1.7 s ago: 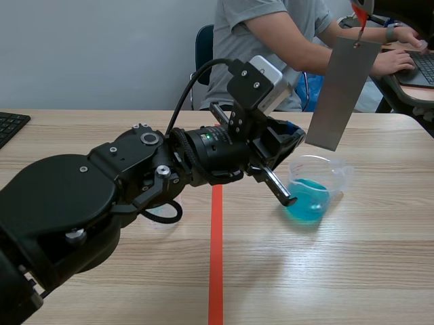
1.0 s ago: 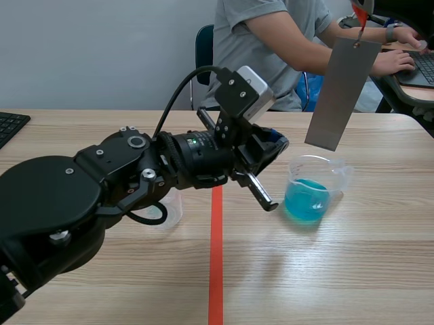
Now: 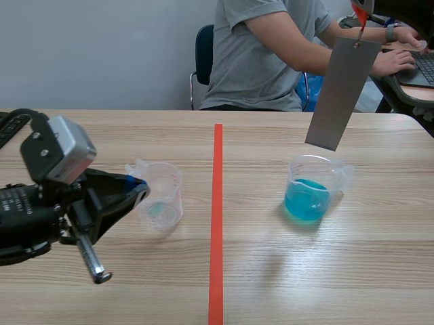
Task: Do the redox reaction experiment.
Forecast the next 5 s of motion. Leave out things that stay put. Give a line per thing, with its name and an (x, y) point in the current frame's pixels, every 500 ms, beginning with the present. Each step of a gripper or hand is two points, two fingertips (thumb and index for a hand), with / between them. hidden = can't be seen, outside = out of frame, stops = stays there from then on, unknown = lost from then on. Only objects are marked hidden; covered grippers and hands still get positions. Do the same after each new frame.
metal plate with red tab: (343, 91) (343, 91) (343, 91) (343, 91) (345, 104) (331, 137) (316, 167) (316, 167) (316, 167) (316, 167) (324, 148)
hand on the left: (403, 56)/(410, 53) (403, 56)/(411, 53) (400, 53)/(407, 52) (390, 48)/(398, 47) outside outside outside outside outside outside outside
hand on the right: (419, 46)/(427, 47) (419, 46)/(427, 47) (419, 46)/(427, 47) (419, 46)/(427, 47) (392, 43)/(402, 40) (387, 36)/(395, 28) (389, 29)/(395, 19) outside outside outside outside
robot's left gripper: (143, 188)/(143, 188) (53, 288)/(53, 288) outside outside outside outside outside outside stops
robot's right gripper: outside outside outside outside (362, 13)/(363, 12) (349, 55)/(350, 54) (320, 109)/(321, 108) (317, 107)/(318, 106) (317, 107)/(318, 106) (317, 107)/(318, 107) (318, 96)/(319, 95)

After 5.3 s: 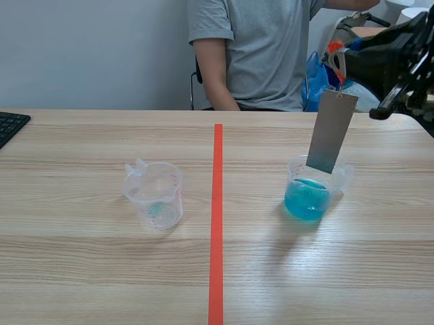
metal plate with red tab: (332, 128) (332, 100) (346, 92) stops
hand on the right: outside outside (376, 28)/(389, 24) (378, 29)/(388, 25) (381, 30)/(387, 25) (384, 31)/(385, 25) (387, 37)/(395, 32) (390, 42)/(405, 39) (393, 48)/(415, 47) (393, 49)/(412, 48) (393, 50)/(410, 49)
robot's left gripper: outside outside outside outside (51, 306)/(51, 306) (97, 202)/(97, 202) (173, 166)/(173, 166) (213, 169)/(213, 169) (243, 147)/(243, 147) (273, 148)/(273, 148) (283, 148)/(283, 148)
robot's right gripper: (335, 55)/(336, 54) (347, 3)/(348, 3) outside stops

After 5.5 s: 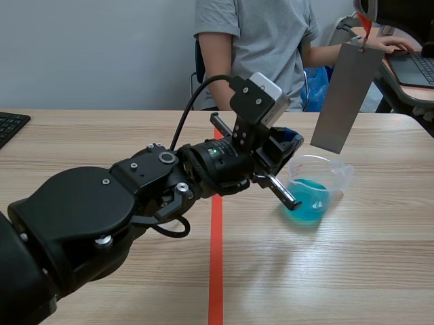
metal plate with red tab: (347, 94) (347, 94) (347, 94) (347, 94) (347, 94) (347, 94) (347, 94) (347, 94) (347, 94) (335, 92) (273, 77)
hand on the right: (393, 51)/(407, 49) (392, 52)/(407, 50) (391, 52)/(408, 50) (388, 52)/(410, 51) (389, 58)/(410, 60) (388, 59)/(410, 60) (386, 59)/(410, 60) (385, 59)/(406, 63) (384, 58)/(409, 60) (381, 60)/(404, 59) (380, 60)/(401, 63)
robot's left gripper: (296, 138)/(296, 138) (307, 124)/(307, 124) (307, 125)/(307, 125) (266, 143)/(266, 143) (196, 161)/(196, 161) (130, 217)/(130, 217) (76, 278)/(76, 278) (59, 317)/(59, 317) (76, 304)/(76, 304) stops

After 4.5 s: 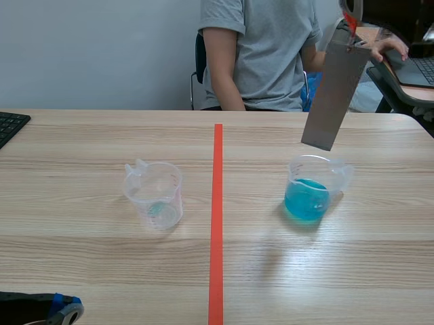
metal plate with red tab: (335, 92) (273, 77) (184, 82) (128, 98) (139, 110) (149, 135) (159, 160) (154, 177) (139, 188) (130, 195) (130, 195)
robot's left gripper: (76, 306)/(76, 306) (75, 307)/(75, 307) (75, 307)/(75, 307) (75, 307)/(75, 307) (75, 307)/(75, 307) (75, 307)/(75, 307) (75, 307)/(75, 307) (75, 307)/(75, 307) (72, 305)/(72, 305) (85, 309)/(85, 309) (85, 311)/(85, 311)
robot's right gripper: outside outside outside outside (97, 9)/(98, 7) (116, 56)/(117, 55) (132, 97)/(133, 96) (120, 136)/(138, 108) (63, 166)/(103, 111) (166, 154)/(200, 104) (285, 170)/(317, 115)

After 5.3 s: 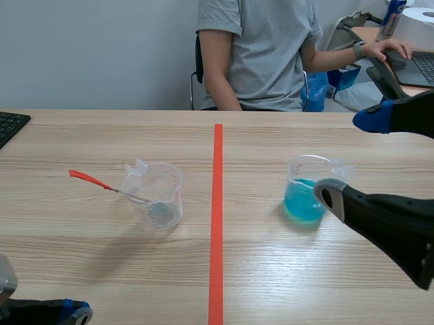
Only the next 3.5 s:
hand on the left: outside outside (220, 60)/(218, 67) (180, 77)/(171, 84) (113, 106)/(93, 112) (45, 135)/(15, 140) stops
robot's left gripper: (85, 311)/(85, 311) (82, 304)/(82, 304) (68, 267)/(68, 267) (61, 222)/(99, 310) (62, 223)/(100, 315) (56, 200)/(100, 277) (55, 185)/(104, 249) (55, 185)/(104, 248)
robot's right gripper: (324, 184)/(358, 122) (353, 179)/(394, 112) (354, 180)/(398, 113) stops

